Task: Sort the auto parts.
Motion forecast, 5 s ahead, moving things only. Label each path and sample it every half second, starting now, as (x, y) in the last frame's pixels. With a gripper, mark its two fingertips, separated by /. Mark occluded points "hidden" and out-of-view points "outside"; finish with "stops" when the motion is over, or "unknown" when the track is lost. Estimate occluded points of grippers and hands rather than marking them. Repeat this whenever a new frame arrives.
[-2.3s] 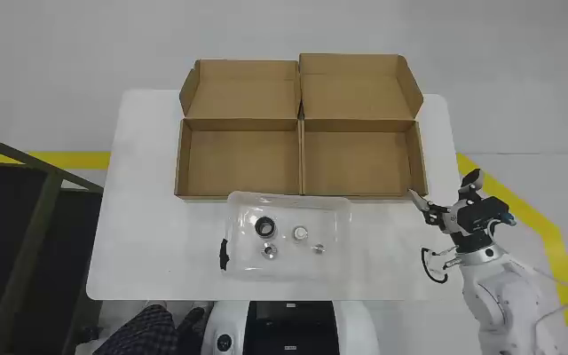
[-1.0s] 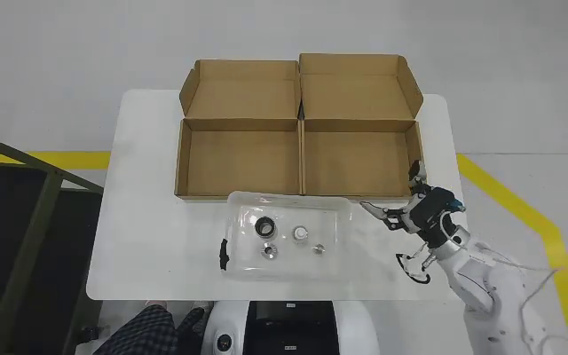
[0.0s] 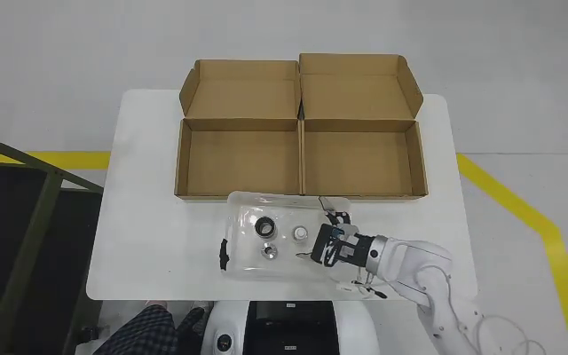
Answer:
small white bottle: (300, 234) (300, 234) (300, 234) (297, 232) (294, 220) (321, 192) (353, 177) (379, 167) (374, 170) (348, 171) (336, 165)
robot's right gripper: (297, 258)/(318, 199) (289, 263)/(306, 205) (290, 246)/(298, 219) (290, 240)/(295, 223) (285, 228)/(292, 209) (308, 201)/(318, 180) (344, 180)/(356, 159) (367, 178)/(381, 156) (364, 179)/(378, 157) (336, 177)/(349, 160) (324, 168)/(335, 154)

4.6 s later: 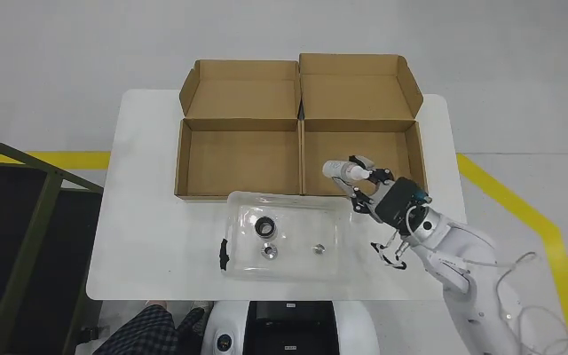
small white bottle: (344, 170) (334, 163) (327, 159) stops
robot's right gripper: (333, 176)/(346, 160) (324, 165)/(335, 152) (317, 159)/(328, 148) (316, 159)/(326, 149) (307, 171)/(339, 140) (310, 181)/(348, 137) (310, 223)/(339, 166) (309, 255)/(326, 196) (312, 268)/(323, 209) (313, 271)/(320, 217) (311, 259)/(315, 229)

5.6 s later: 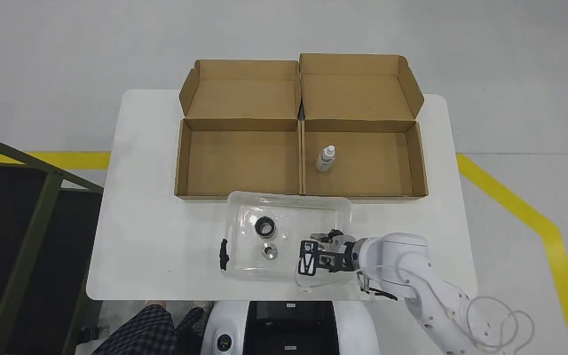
small metal part with yellowish cap: hidden hidden hidden (305, 216) (328, 200) (351, 190) (351, 192) (339, 192) (339, 182) (348, 172) (352, 164)
robot's right gripper: (314, 258)/(316, 235) (310, 253)/(311, 243) (295, 235)/(297, 225) (298, 218)/(302, 206) (324, 204)/(327, 191) (348, 197)/(350, 183) (349, 195)/(351, 181) (331, 196)/(334, 184) (334, 184)/(339, 175) (347, 168)/(353, 161) (343, 164)/(349, 158)

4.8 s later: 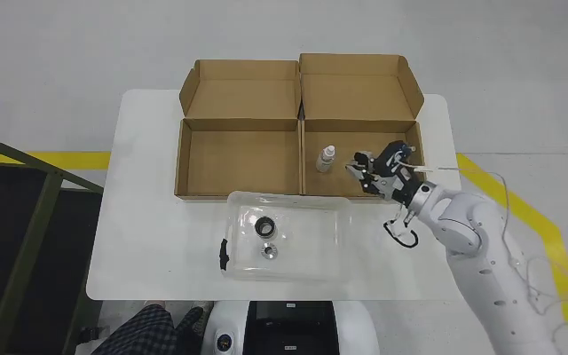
small metal part with yellowish cap: (354, 167) (351, 162) hidden hidden hidden hidden (351, 178) stops
robot's right gripper: (346, 165)/(352, 159) (344, 161)/(349, 155) (349, 166)/(354, 160) (343, 164)/(348, 159) (331, 172)/(354, 148) (335, 169)/(353, 148) (325, 197)/(350, 160) (295, 231)/(313, 184) (276, 246)/(288, 198) (265, 246)/(273, 201) (262, 243)/(269, 201)

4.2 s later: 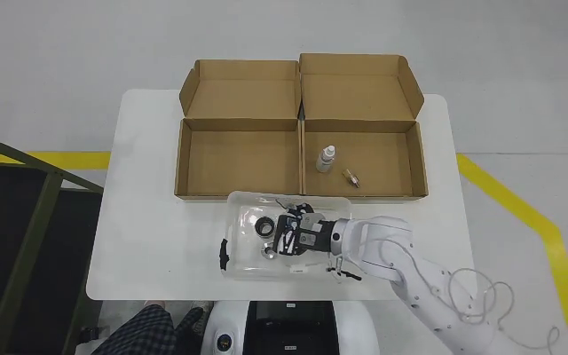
black cylindrical sleeve: (265, 227) (265, 226) (265, 225) (264, 225) (263, 223) (268, 218) (293, 198) (320, 185) (328, 181) (307, 179) (290, 168)
robot's right gripper: (270, 247)/(281, 200) (264, 243)/(272, 200) (261, 243)/(268, 202) (260, 237)/(264, 211) (258, 235)/(262, 212) (260, 234)/(265, 207) (285, 212)/(293, 182) (312, 198)/(323, 167) (321, 196)/(332, 164) (295, 192)/(304, 163) (273, 178)/(283, 154)

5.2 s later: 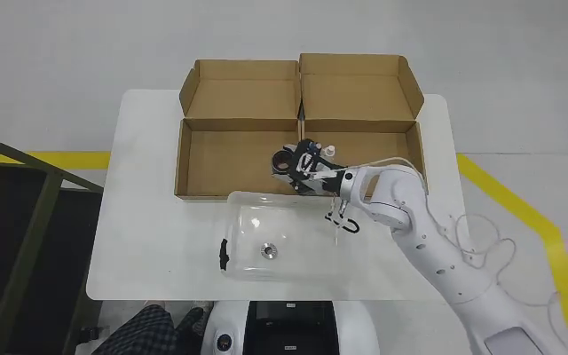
black cylindrical sleeve: (283, 163) (281, 167) (280, 170) stops
silver metal bushing: (269, 252) (269, 252) (269, 252) (269, 252) (269, 252) (269, 252) (269, 252) hidden hidden (256, 252) (251, 253)
robot's right gripper: (274, 175)/(284, 152) (272, 179)/(282, 158) (273, 180)/(282, 160) (271, 180)/(282, 158) (267, 179)/(279, 154) (256, 212)/(263, 181) (263, 246)/(267, 215) (264, 260)/(266, 230) (264, 261)/(265, 231) (260, 268)/(260, 234) (257, 261)/(260, 220)

